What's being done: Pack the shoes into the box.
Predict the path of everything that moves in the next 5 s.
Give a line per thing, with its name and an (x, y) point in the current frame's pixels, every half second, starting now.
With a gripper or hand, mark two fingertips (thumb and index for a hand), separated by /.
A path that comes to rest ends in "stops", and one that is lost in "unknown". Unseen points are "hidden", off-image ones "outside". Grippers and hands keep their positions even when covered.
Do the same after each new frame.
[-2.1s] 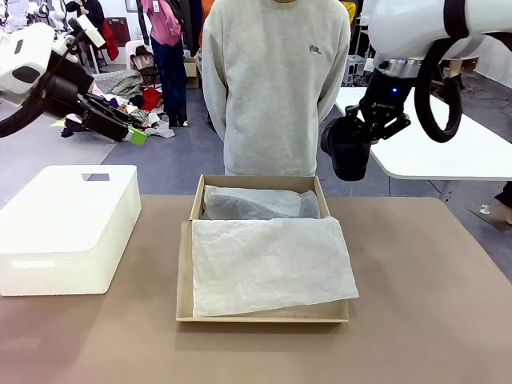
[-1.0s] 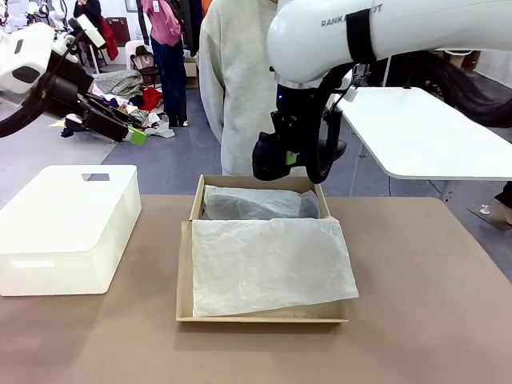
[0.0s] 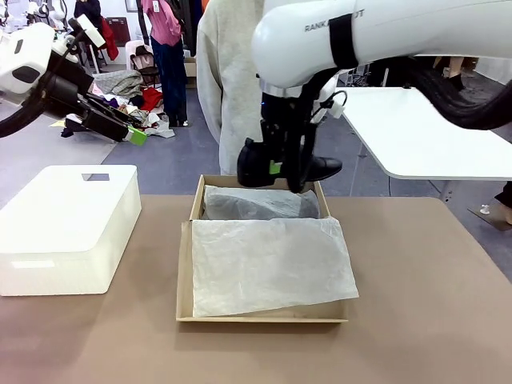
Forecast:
black leather shoe: (286, 165) (270, 172) (260, 182) (258, 191) (257, 196) (256, 201) (256, 204) (256, 207) (257, 217) stops
robot's right gripper: (274, 172)/(273, 171) (244, 181)/(244, 180) (235, 187)/(235, 186) (234, 197)/(235, 196) (234, 201)/(234, 200) (233, 209)/(234, 207) (233, 214)/(233, 213) (232, 216)/(232, 215) (231, 221)/(234, 210) (235, 202)/(241, 180) (246, 201)/(252, 176)

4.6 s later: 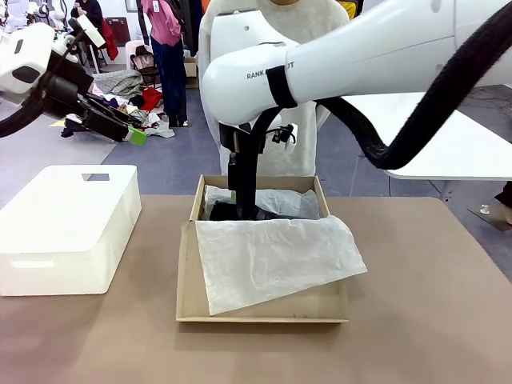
black leather shoe: (257, 219) (257, 219) (257, 219) (257, 219) (258, 206) (258, 213) (258, 220) (258, 221) (258, 221) hidden hidden
white tissue paper sheet: (274, 259) (274, 259) (274, 259) (274, 259) (273, 260) (273, 260) (272, 259) (272, 258) (275, 251) (268, 212) (261, 198)
hand on the left: outside outside (239, 181)/(231, 192) (259, 206)/(250, 213) (251, 189)/(242, 196) (253, 211)/(246, 216) (251, 220)/(243, 228) (226, 248)/(206, 263) (214, 244)/(199, 263) (213, 203)/(205, 217) (230, 176)/(226, 190)
hand on the right: outside outside outside outside outside outside outside (308, 158)/(314, 170) (323, 198)/(335, 207) (316, 195)/(326, 201) (290, 177)/(291, 187)
robot's right gripper: (237, 200)/(243, 177) (250, 201)/(255, 176) (309, 194)/(291, 168) (384, 186)/(343, 171) (396, 190)/(354, 179) (392, 188)/(350, 179) (392, 181)/(351, 182) (406, 166)/(385, 185) (396, 181)/(397, 196) (391, 192)/(391, 194) (385, 196)/(385, 196)

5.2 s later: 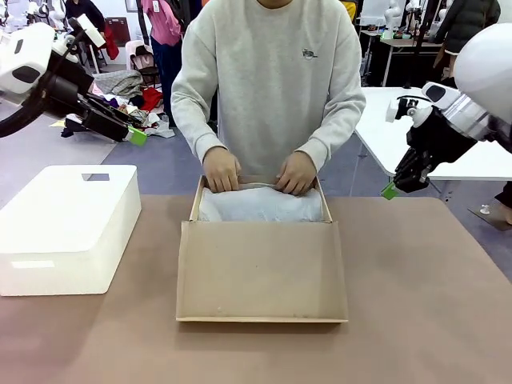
hand on the left: (239, 173)/(237, 190) (237, 184)/(233, 194) outside outside outside outside outside outside outside outside outside
hand on the right: (279, 176)/(276, 189) (274, 162)/(282, 191) outside outside outside outside outside outside outside outside outside
robot's right gripper: (386, 196)/(386, 196) (385, 197)/(385, 198) (382, 202)/(382, 203) (365, 209)/(365, 209) (351, 225)/(352, 225) (351, 239)/(351, 239) (351, 238)/(351, 238) (348, 247)/(348, 247) (344, 259)/(344, 259) (335, 263)/(335, 263) (333, 268)/(333, 268)

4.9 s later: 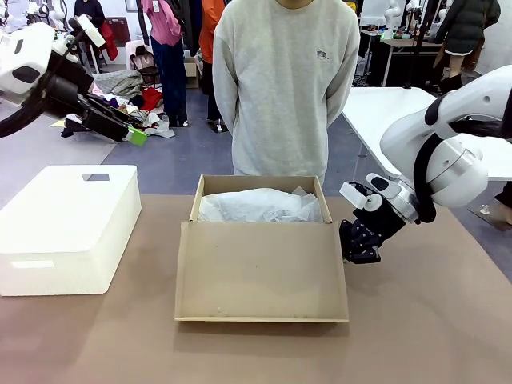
cardboard shoebox with hinged lid: (262, 249) (262, 246) (262, 224) (262, 203) (261, 211) (261, 216) stops
robot's left gripper: (143, 139)/(127, 121) (143, 139)/(127, 121) (143, 139)/(127, 121) (143, 139)/(127, 121) (143, 139)/(127, 121) (143, 139)/(127, 121) (143, 139)/(127, 120) (143, 139)/(127, 121) (155, 148)/(141, 138) (175, 151)/(170, 148) (195, 164)/(195, 163)
robot's right gripper: (332, 267)/(332, 267) (331, 261)/(332, 262) (329, 240)/(329, 240) (330, 218)/(330, 218) (327, 197)/(327, 197) (326, 190)/(326, 190) (326, 191)/(326, 191) (326, 192)/(326, 192) (326, 194)/(327, 198) (336, 177)/(338, 188) (349, 175)/(348, 191)

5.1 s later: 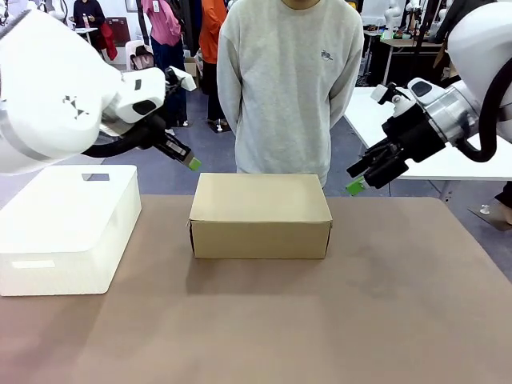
robot's left gripper: (200, 165)/(200, 165) (212, 170)/(212, 170) (211, 168)/(211, 168) (223, 174)/(223, 174) (240, 175)/(240, 175) (255, 177)/(255, 177) (261, 171)/(260, 171) (264, 172)/(264, 172) (262, 176)/(262, 176) (261, 177)/(261, 177) (257, 148)/(257, 148)
robot's right gripper: (350, 176)/(349, 191) (351, 166)/(345, 183) (352, 167)/(347, 183) (359, 162)/(349, 177) (368, 153)/(350, 171) (367, 147)/(346, 165) stops

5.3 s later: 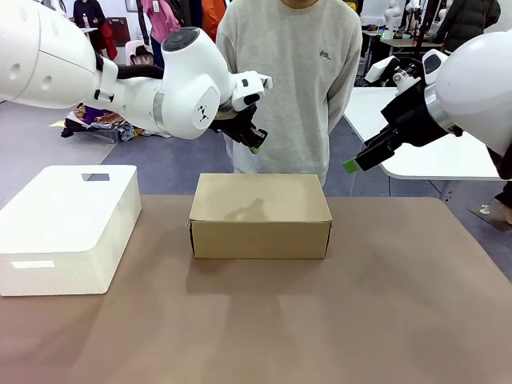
cardboard shoebox with hinged lid: (261, 216) (261, 216) (261, 216) (261, 216) (269, 213) (309, 196) (349, 180) (384, 165) (399, 157) (414, 148) (423, 142)
hand on the left: outside outside outside outside (224, 161)/(221, 171) (262, 158)/(265, 176) (300, 156)/(309, 180) (331, 155)/(344, 184) (333, 161)/(339, 183) (335, 167)/(335, 181) (336, 171)/(332, 181)
hand on the right: outside (322, 198)/(326, 206) (323, 199)/(327, 207) (322, 192)/(325, 201) (317, 158)/(317, 170) (339, 145)/(345, 156) (361, 133)/(373, 142) (379, 122)/(396, 130) outside outside outside
robot's left gripper: (257, 149)/(257, 149) (259, 150)/(258, 150) (244, 145)/(241, 144) (216, 147)/(199, 138) (194, 157)/(170, 142) (186, 170)/(161, 153) (188, 175)/(163, 159) stops

